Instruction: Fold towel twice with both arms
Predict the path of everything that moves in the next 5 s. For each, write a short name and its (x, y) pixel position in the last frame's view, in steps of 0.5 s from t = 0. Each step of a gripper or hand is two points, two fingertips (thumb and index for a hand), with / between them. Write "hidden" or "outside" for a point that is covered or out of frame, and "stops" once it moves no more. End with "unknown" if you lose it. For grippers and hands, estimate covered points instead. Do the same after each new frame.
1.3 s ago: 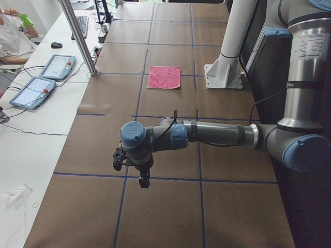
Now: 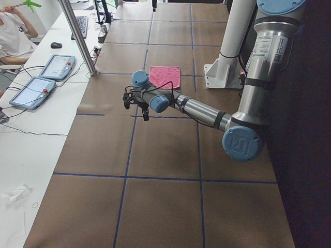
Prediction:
reacher stick with green handle: (21, 5) (20, 16) (20, 24) hidden hidden hidden (29, 20) (27, 20) (25, 20) hidden hidden
hand on the right: (7, 9)/(5, 7) (9, 7)/(6, 5) (11, 6)/(8, 3) (13, 4)/(10, 2) (14, 3)/(12, 1) (17, 4)/(15, 2) (19, 6)/(17, 3) (21, 5)/(19, 3) (23, 5)/(22, 2) stops
robot's left gripper: (147, 119)/(146, 106) (161, 95)/(158, 85) (176, 87)/(171, 78) (180, 88)/(177, 81) (179, 89)/(175, 83) (178, 90)/(175, 85) (177, 88)/(177, 88) stops
robot's right gripper: (155, 13)/(156, 10) (154, 26)/(156, 23) (160, 37)/(164, 34) (164, 41)/(168, 38) (164, 40)/(168, 38) (164, 40)/(168, 37) (164, 40)/(168, 37) (164, 40)/(168, 37) (167, 46)/(172, 43) (175, 57)/(180, 54) (177, 64)/(182, 59)

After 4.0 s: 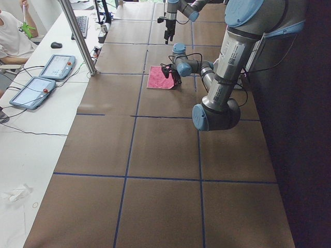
reacher stick with green handle: (25, 20) hidden hidden hidden hidden hidden (40, 2) (38, 6) (35, 12) (34, 15) (33, 16)
hand on the right: (23, 5)/(22, 2) (23, 5)/(22, 2) (24, 5)/(22, 2) (24, 5)/(23, 2) (24, 4)/(23, 2) (23, 4)/(21, 1) (21, 3)/(19, 1) (19, 3)/(17, 1) (18, 4)/(15, 1) (19, 4)/(17, 1) (22, 4)/(20, 1)
robot's right gripper: (167, 46)/(172, 43) (175, 57)/(180, 54) (177, 64)/(182, 59) (176, 67)/(181, 62) (175, 69)/(180, 65) (175, 70)/(179, 66) (176, 69)/(178, 66) (177, 70)/(179, 67) (177, 69)/(179, 67) (177, 67)/(177, 67) (171, 63)/(171, 63)

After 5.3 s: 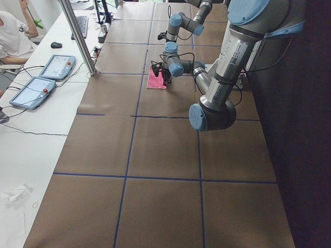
reacher stick with green handle: (33, 16) (31, 14) (32, 15) (35, 16) (37, 14) (37, 14) (37, 13) (36, 14) (34, 16) (32, 19) (28, 21)
hand on the right: (23, 4)/(22, 1) (25, 4)/(24, 1) (25, 3)/(24, 1) (24, 3)/(23, 1) (23, 4)/(22, 1) (22, 3)/(20, 1) (21, 3)/(19, 1) stops
robot's left gripper: (165, 85)/(164, 85) (159, 84)/(159, 83) (153, 86)/(153, 86) (152, 85)/(152, 85) (147, 87)/(145, 83) (146, 87)/(141, 78) (152, 85)/(146, 76) (161, 83)/(154, 77) (161, 86)/(156, 81) (161, 88)/(157, 84) (159, 85)/(159, 85)
robot's right gripper: (167, 61)/(167, 61) (160, 62)/(160, 62) (154, 63)/(154, 63) (151, 63)/(151, 63) (143, 61)/(146, 60) (138, 61)/(146, 58) (138, 57)/(145, 54) (138, 47)/(145, 44) (138, 42)/(145, 39) stops

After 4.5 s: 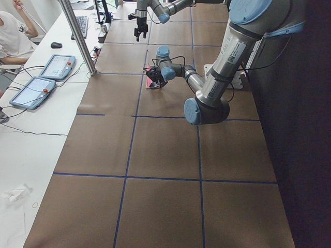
pink and grey towel: (154, 77) (153, 76) (152, 74) (152, 71) (152, 67) stops
reacher stick with green handle: (32, 19) (28, 21) (23, 24) (23, 24) (23, 22) (21, 21) (19, 20) (17, 19) (15, 19) (13, 19) (12, 21)
hand on the left: outside outside outside outside (31, 45)/(34, 45) (24, 41)/(28, 41) (18, 36)/(22, 36) (17, 34)/(21, 34) (17, 32)/(21, 32) stops
robot's left gripper: (161, 88)/(157, 84) (159, 85)/(159, 85) (159, 75)/(159, 75) (156, 64)/(156, 64) (151, 58)/(151, 58) (147, 59)/(147, 59) (147, 59)/(143, 55) (148, 60)/(142, 52) (158, 74)/(154, 64) (164, 97)/(163, 86) (158, 135)/(160, 121)
robot's right gripper: (139, 42)/(145, 39) (139, 42)/(145, 39) (139, 42)/(146, 39) (141, 41)/(147, 38) (144, 40)/(149, 36) (146, 39)/(151, 35) (147, 38)/(151, 35) (148, 35)/(152, 32) (155, 24)/(156, 19) (164, 11)/(164, 7) (169, 2)/outside

